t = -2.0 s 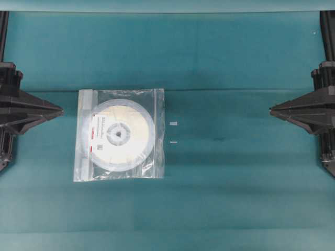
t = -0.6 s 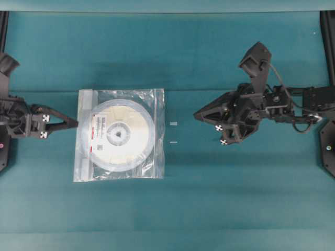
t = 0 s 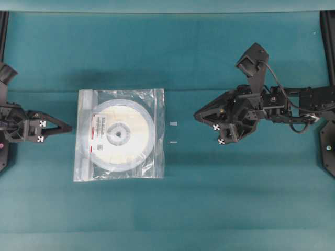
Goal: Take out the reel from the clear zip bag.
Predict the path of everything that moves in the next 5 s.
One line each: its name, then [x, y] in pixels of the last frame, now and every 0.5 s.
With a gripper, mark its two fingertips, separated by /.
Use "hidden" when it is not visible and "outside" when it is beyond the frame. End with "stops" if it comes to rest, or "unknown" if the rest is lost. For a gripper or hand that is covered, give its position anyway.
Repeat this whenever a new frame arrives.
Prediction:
robot's left gripper: [71, 126]/[71, 126] [63, 122]/[75, 129] [64, 125]/[76, 133] [73, 127]/[86, 134] [80, 128]/[89, 133] [83, 130]/[83, 130] stops
robot's right gripper: [192, 118]/[199, 110] [185, 122]/[199, 107] [185, 119]/[200, 104] [185, 118]/[199, 104] [185, 118]/[199, 104] [186, 119]/[201, 106] [178, 134]/[196, 124] [156, 132]/[178, 123] [147, 129]/[169, 121] [138, 131]/[160, 123] [131, 133]/[153, 125]

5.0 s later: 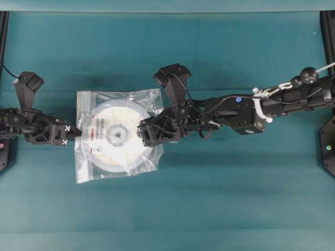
white component reel: [118, 135] [116, 136] [116, 138] [119, 139] [131, 138] [152, 138] [170, 138] [181, 136] [191, 137] [202, 138] [209, 139]
robot's right gripper: [131, 134]/[153, 125] [130, 134]/[149, 126] [130, 135]/[144, 128] [145, 132]/[148, 131] [159, 133]/[162, 132] [180, 134]/[183, 133] [198, 134]/[200, 133] [210, 132]/[213, 131] [220, 133]/[223, 132] [231, 135]/[233, 134] [238, 135]/[241, 134]

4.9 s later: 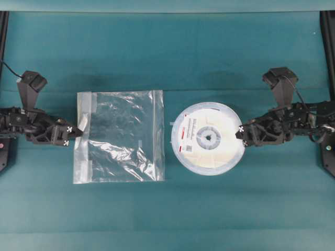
robot's left gripper: [81, 131]/[82, 131] [82, 131]/[82, 131] [82, 131]/[82, 131] [82, 130]/[83, 131] [83, 130]/[83, 130] [78, 125]/[93, 134] [73, 120]/[89, 133] [72, 106]/[83, 126] [70, 104]/[75, 134] [71, 108]/[71, 142] [69, 107]/[69, 142]
robot's right gripper: [237, 135]/[239, 134] [238, 135]/[241, 134] [238, 135]/[241, 134] [234, 140]/[256, 136] [232, 139]/[253, 134] [232, 136]/[252, 131] [232, 133]/[251, 128] [239, 128]/[254, 115] [248, 133]/[255, 107] [256, 133]/[259, 101] [261, 135]/[262, 99]

